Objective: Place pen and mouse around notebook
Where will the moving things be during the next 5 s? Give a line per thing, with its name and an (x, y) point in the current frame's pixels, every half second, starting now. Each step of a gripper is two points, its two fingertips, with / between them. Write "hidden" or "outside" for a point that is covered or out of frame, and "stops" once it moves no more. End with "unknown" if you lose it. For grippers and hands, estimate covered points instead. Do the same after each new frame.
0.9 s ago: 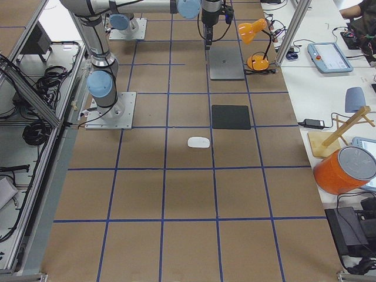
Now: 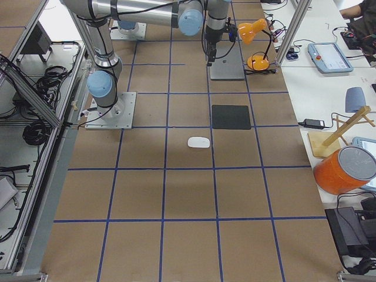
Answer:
white computer mouse: (199, 142) (199, 142) (199, 142) (199, 142) (199, 142) (204, 137) (216, 124) (228, 112) (231, 113) stops
pink pen: hidden hidden (190, 11) (190, 11) (190, 11) (191, 13) (194, 18) (196, 24) (196, 40) (194, 50) (192, 58)
left gripper: outside outside (192, 8)/(192, 6) (192, 10)/(192, 7) (192, 12)/(192, 9) (193, 15)/(194, 12) (195, 19)/(197, 17) (197, 23)/(201, 21) (195, 38)/(200, 37) (192, 48)/(198, 48) (190, 56)/(196, 56)
right gripper: (209, 66)/(210, 62) (210, 105)/(210, 100) (210, 140)/(210, 134) (206, 144)/(207, 137) (202, 148)/(203, 141) (206, 144)/(206, 136) (218, 130)/(218, 123) (230, 117)/(230, 111) (233, 119)/(233, 111) (233, 112)/(234, 105) (234, 100)/(234, 94)

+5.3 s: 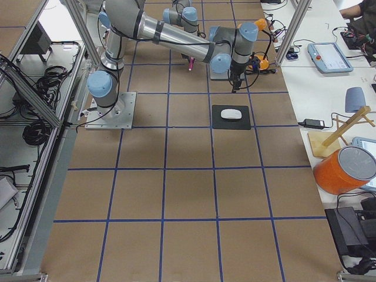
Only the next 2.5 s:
left gripper: (188, 61)/(194, 61) (188, 53)/(199, 54) (187, 48)/(201, 50) outside outside outside
right gripper: (234, 93)/(234, 87) (223, 70)/(223, 65) (213, 54)/(213, 49) (208, 48)/(208, 44) (210, 48)/(210, 44) (212, 49)/(212, 44)

